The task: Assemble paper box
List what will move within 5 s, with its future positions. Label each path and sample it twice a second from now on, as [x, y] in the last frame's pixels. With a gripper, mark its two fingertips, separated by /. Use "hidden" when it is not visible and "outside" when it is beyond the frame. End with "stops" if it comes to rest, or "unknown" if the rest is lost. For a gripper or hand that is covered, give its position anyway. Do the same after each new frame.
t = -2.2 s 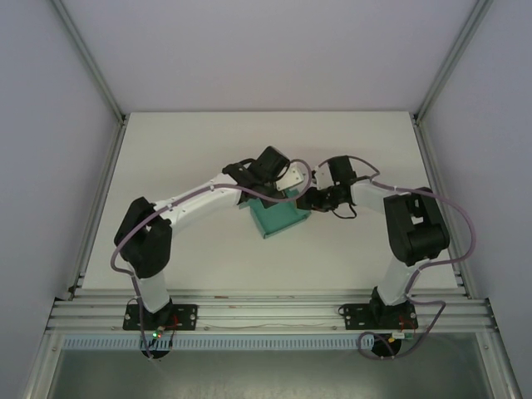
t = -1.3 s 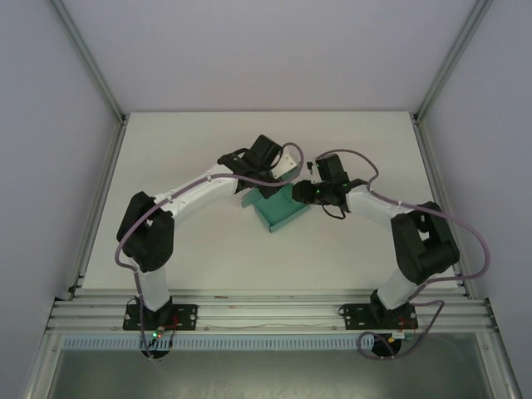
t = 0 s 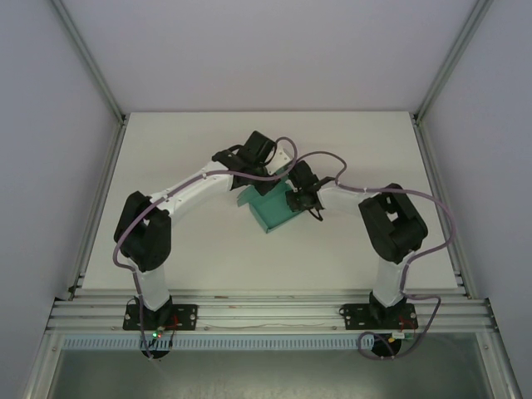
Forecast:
green paper box: [269, 199] [271, 196] [281, 187] [276, 181] [275, 177] [275, 175] [279, 179] [282, 183] stops
robot's left gripper: [275, 178]/[276, 179] [274, 175]/[277, 179] [228, 157]/[253, 175] [247, 165]/[258, 173] [257, 167]/[258, 168] [258, 163]/[258, 164] [241, 159]/[264, 175] [234, 165]/[258, 180] [233, 164]/[257, 178] [244, 146]/[261, 166] [257, 165]/[259, 167]
robot's right gripper: [289, 203]/[294, 201] [293, 204]/[294, 204] [296, 205]/[297, 205] [284, 204]/[284, 204] [283, 199]/[284, 199] [285, 194]/[286, 193] [295, 200]/[296, 199] [293, 210]/[307, 207] [288, 190]/[316, 183] [293, 169]/[306, 151] [299, 173]/[300, 170]

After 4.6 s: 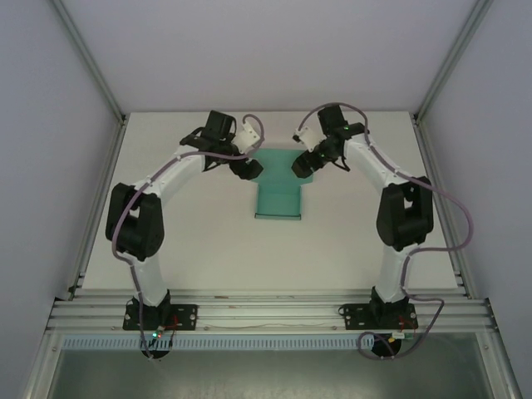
green paper box: [279, 182] [278, 182] [279, 174] [283, 173] [282, 176] [279, 182] [276, 187] [274, 192] [274, 191] [279, 190] [281, 190]
robot's left gripper: [248, 148]/[262, 168] [258, 166]/[258, 166] [260, 152]/[261, 152] [265, 157]/[265, 157] [267, 159]/[268, 159] [265, 174]/[266, 174] [243, 180]/[269, 180] [238, 163]/[262, 157] [251, 188]/[264, 183] [259, 191]/[268, 187] [261, 187]/[264, 186]
robot's right gripper: [293, 171]/[303, 156] [300, 171]/[301, 170] [297, 166]/[298, 166] [297, 161]/[297, 162] [295, 166]/[296, 166] [296, 178]/[297, 178] [296, 184]/[296, 184] [293, 186]/[293, 186] [291, 203]/[297, 200] [290, 213]/[311, 199] [293, 185]/[318, 185]

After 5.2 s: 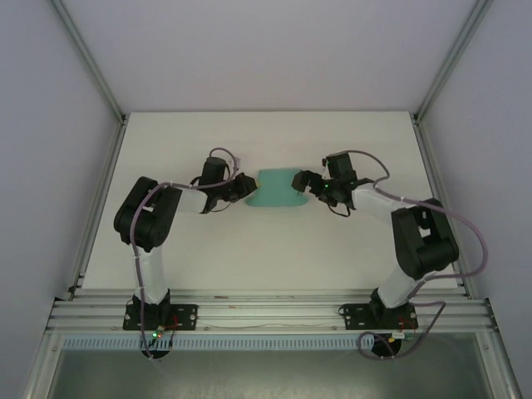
green paper box: [278, 188] [278, 185] [281, 181] [282, 194] [283, 200] [281, 201] [279, 201] [278, 208] [278, 210] stops
robot's left gripper: [259, 186]/[260, 185] [257, 185]/[260, 184] [244, 166]/[263, 171] [261, 183]/[273, 212] [265, 188]/[270, 213] [269, 197]/[271, 210] [262, 202]/[264, 213] [265, 209]/[266, 219] stops
robot's right gripper: [291, 187]/[313, 191] [282, 185]/[290, 189] [286, 180]/[291, 185] [290, 184]/[295, 193] [290, 192]/[295, 202] [287, 185]/[300, 209] [329, 162]/[352, 172] [303, 195]/[318, 179] [298, 200]/[302, 192] [298, 195]/[298, 195] [290, 191]/[290, 191]

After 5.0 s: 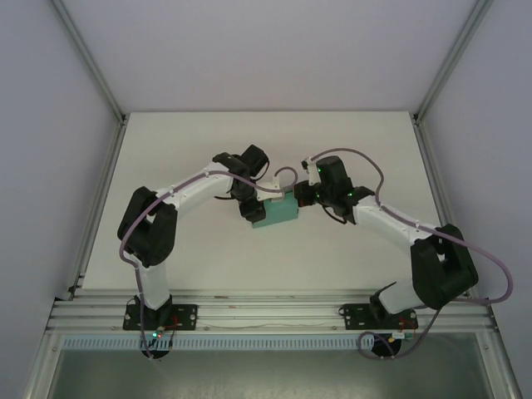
green paper box: [274, 209] [274, 207] [275, 206] [272, 205] [269, 206] [266, 204] [267, 201] [268, 199] [272, 197] [275, 195] [276, 195]
robot's left gripper: [262, 208]/[264, 218] [261, 205]/[264, 215] [263, 202]/[266, 215] [264, 186]/[275, 212] [234, 185]/[254, 202] [244, 197]/[244, 197] [246, 195]/[247, 195] [248, 193]/[249, 193] [252, 186]/[253, 186] [255, 184]/[256, 184] [254, 184]/[259, 185]
robot's right gripper: [290, 191]/[290, 191] [291, 193]/[291, 193] [294, 198]/[295, 198] [290, 195]/[291, 194] [288, 198]/[288, 198] [286, 197]/[286, 197] [286, 198]/[287, 198] [287, 198]/[288, 198] [285, 201]/[294, 198] [291, 184]/[309, 183] [296, 186]/[309, 186]

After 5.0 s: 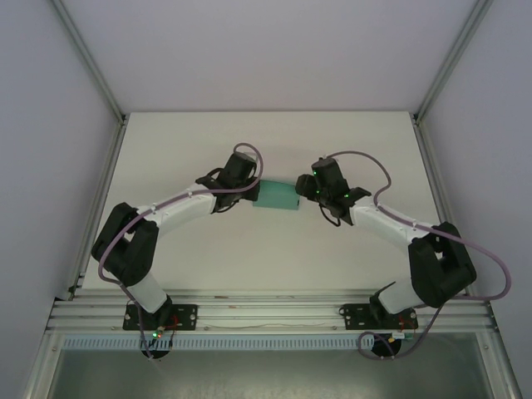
robot's left gripper: [254, 184]/[259, 186] [242, 191]/[265, 201] [234, 180]/[260, 183] [253, 192]/[256, 192] [254, 187]/[254, 187] [233, 173]/[258, 173] [193, 179]/[223, 178] [190, 194]/[220, 192] [188, 193]/[218, 191] [186, 192]/[216, 189] [149, 191]/[179, 182]
robot's right gripper: [296, 186]/[309, 186] [297, 188]/[309, 188] [296, 189]/[308, 190] [296, 191]/[304, 191] [295, 188]/[302, 188] [285, 176]/[305, 173] [274, 196]/[277, 167] [270, 195]/[268, 183] [276, 189]/[274, 175] [286, 214]/[287, 184] [344, 191]/[373, 184]

